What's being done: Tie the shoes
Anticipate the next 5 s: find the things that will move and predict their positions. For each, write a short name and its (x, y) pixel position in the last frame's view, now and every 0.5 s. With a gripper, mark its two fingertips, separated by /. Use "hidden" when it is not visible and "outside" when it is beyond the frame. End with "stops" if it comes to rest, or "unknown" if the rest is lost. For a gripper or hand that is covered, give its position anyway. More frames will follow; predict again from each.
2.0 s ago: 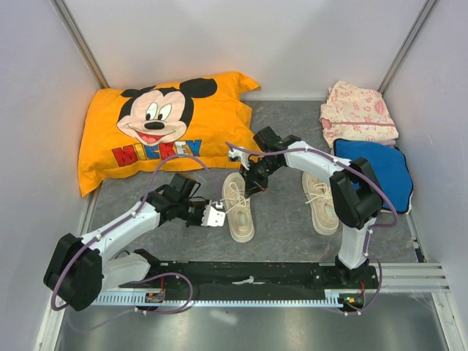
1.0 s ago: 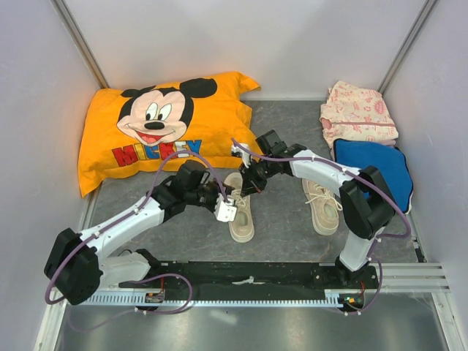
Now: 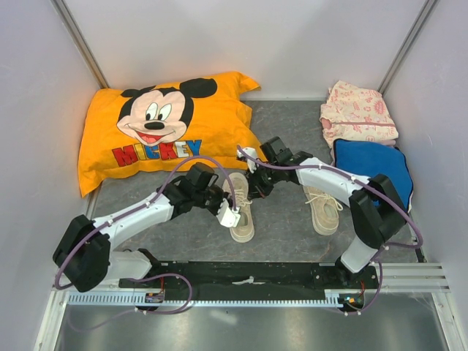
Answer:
robot's left gripper: (232, 199)/(232, 199) (228, 204)/(228, 204) (227, 205)/(227, 205) (222, 194)/(222, 203) (216, 198)/(216, 206) (215, 201)/(216, 207) (215, 208)/(216, 214) (218, 209)/(218, 221) (227, 210)/(227, 223) (221, 214)/(221, 214) (210, 224)/(210, 224)
robot's right gripper: (249, 198)/(249, 198) (257, 202)/(257, 202) (259, 203)/(259, 203) (257, 206)/(258, 204) (252, 199)/(253, 194) (248, 203)/(248, 199) (245, 203)/(244, 200) (244, 204)/(244, 204) (244, 203)/(244, 203) stops

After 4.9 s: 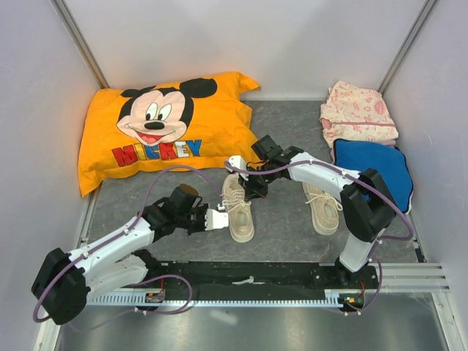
robot's left gripper: (211, 223)/(211, 223) (210, 222)/(210, 225) (214, 203)/(215, 214) (228, 191)/(226, 206) (236, 194)/(232, 208) (235, 194)/(232, 208) (236, 194)/(234, 208) (233, 197)/(232, 206) (235, 197)/(234, 202) (232, 201)/(232, 201) (232, 202)/(232, 202)
robot's right gripper: (245, 199)/(245, 199) (246, 204)/(247, 200) (245, 202)/(245, 202) (245, 200)/(245, 200) (243, 197)/(243, 197) (244, 197)/(244, 197) (244, 197)/(244, 197) (244, 197)/(244, 197) (244, 197)/(244, 197) (248, 196)/(248, 196) (256, 200)/(256, 200)

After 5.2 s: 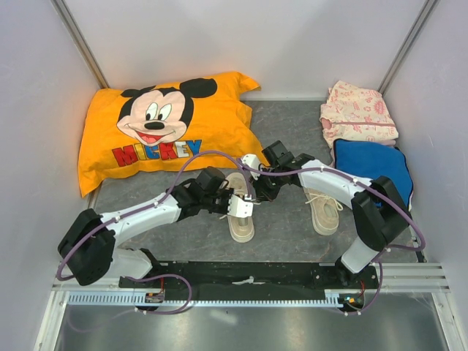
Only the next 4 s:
robot's left gripper: (231, 201)/(231, 201) (230, 202)/(230, 202) (229, 203)/(229, 203) (227, 203)/(227, 203) (226, 202)/(226, 202) (225, 202)/(225, 202) (222, 190)/(222, 201) (210, 147)/(220, 163) (187, 166)/(202, 172)
robot's right gripper: (258, 200)/(258, 200) (261, 199)/(261, 199) (263, 199)/(263, 199) (263, 197)/(263, 197) (264, 197)/(264, 197) (263, 198)/(263, 198) (262, 199)/(266, 192) (254, 175)/(265, 158) (273, 181)/(290, 170)

